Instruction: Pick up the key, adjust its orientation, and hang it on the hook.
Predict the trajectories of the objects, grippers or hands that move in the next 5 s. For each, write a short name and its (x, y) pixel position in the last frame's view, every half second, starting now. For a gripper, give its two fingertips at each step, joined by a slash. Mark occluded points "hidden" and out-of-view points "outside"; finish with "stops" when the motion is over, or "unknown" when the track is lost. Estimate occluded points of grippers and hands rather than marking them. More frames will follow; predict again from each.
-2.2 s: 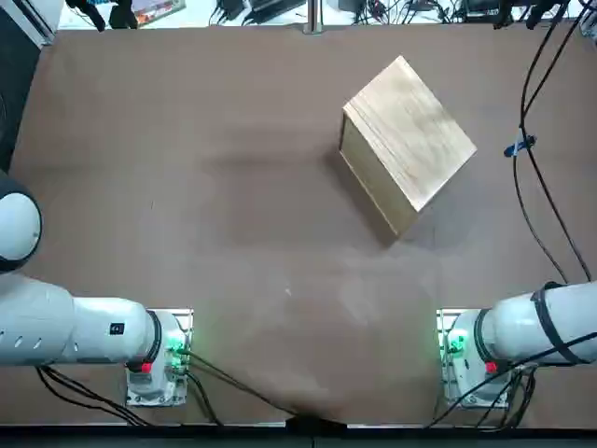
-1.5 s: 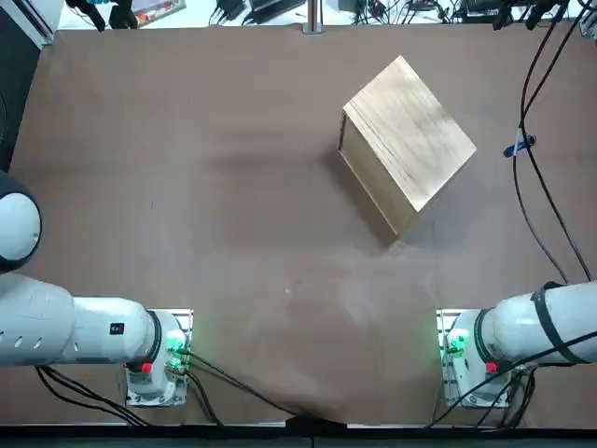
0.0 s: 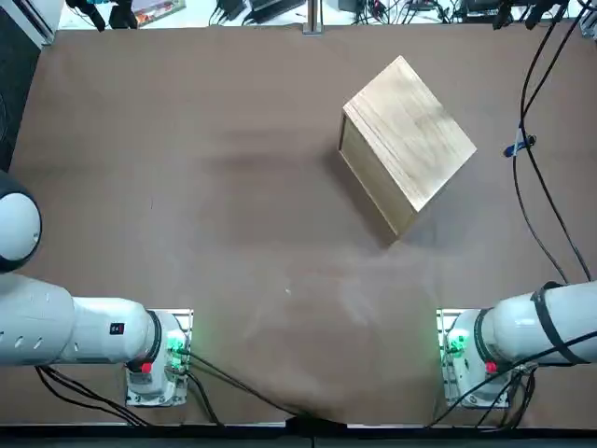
right gripper: (496, 28)/(530, 28) (504, 28)/(535, 36) (511, 27)/(540, 45) (527, 28)/(550, 54) (550, 36)/(565, 66) (556, 55)/(568, 85) (545, 83)/(557, 112) (532, 111)/(543, 137) (516, 129)/(525, 154) (508, 135)/(520, 161) (507, 139)/(517, 160)

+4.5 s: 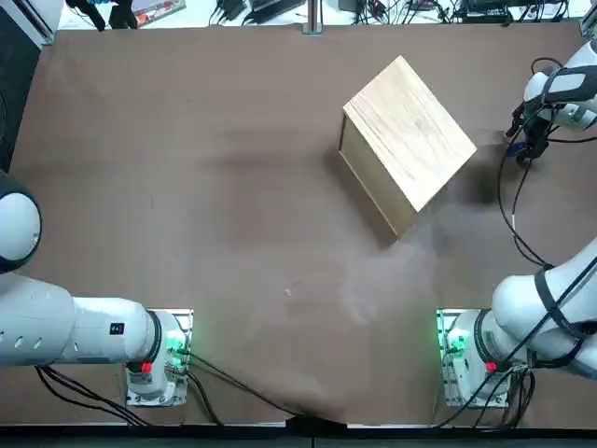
blue key with ring: (520, 146) (520, 146) (520, 146) (520, 146) (520, 146) (519, 139) (518, 131) (516, 121) (512, 103) (508, 84) (498, 72)
right gripper: (508, 135)/(520, 161) (507, 139)/(517, 160) (505, 142)/(514, 160) (507, 147)/(512, 157) (509, 152)/(512, 156) (508, 145)/(511, 149) (507, 137)/(510, 140) (506, 127)/(509, 130) (504, 108)/(507, 112) (502, 90)/(505, 93) (494, 78)/(498, 82)

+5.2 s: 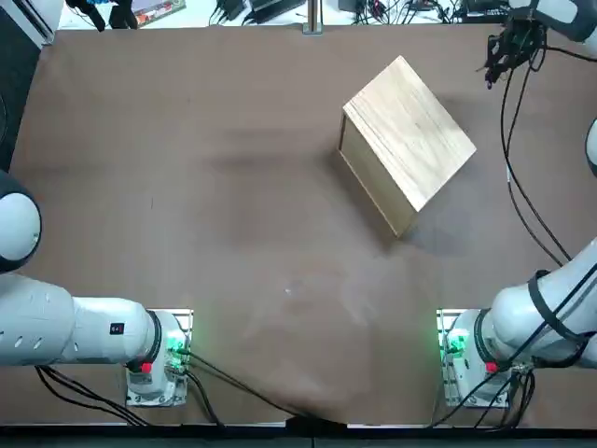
blue key with ring: (491, 72) (463, 63) (447, 63) (437, 65) (428, 66) (421, 68) (419, 71) (419, 75) (420, 76) stops
right gripper: (488, 78)/(492, 82) (465, 73)/(468, 77) (451, 74)/(455, 77) (444, 75)/(447, 79) (435, 74)/(439, 77) (428, 74)/(432, 76) (425, 75)/(428, 79) (424, 77)/(427, 81) (424, 79)/(428, 82) stops

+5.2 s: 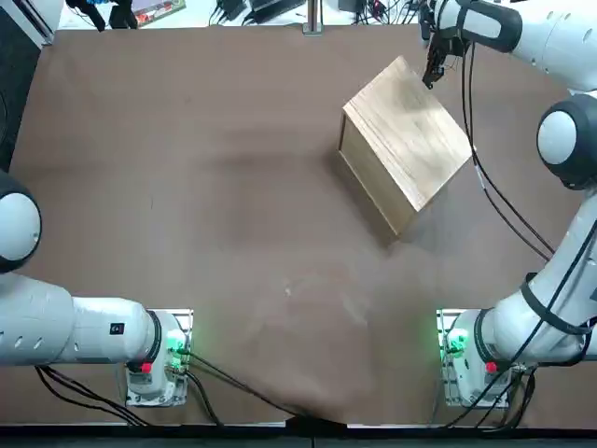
right gripper: (425, 81)/(429, 86) (425, 81)/(429, 86) (424, 77)/(430, 88) (426, 68)/(431, 90) (434, 51)/(435, 77) (452, 35)/(449, 59) (469, 21)/(467, 43) (484, 22)/(498, 30) (499, 23)/(528, 18) (505, 27)/(539, 24) (502, 33)/(536, 31)

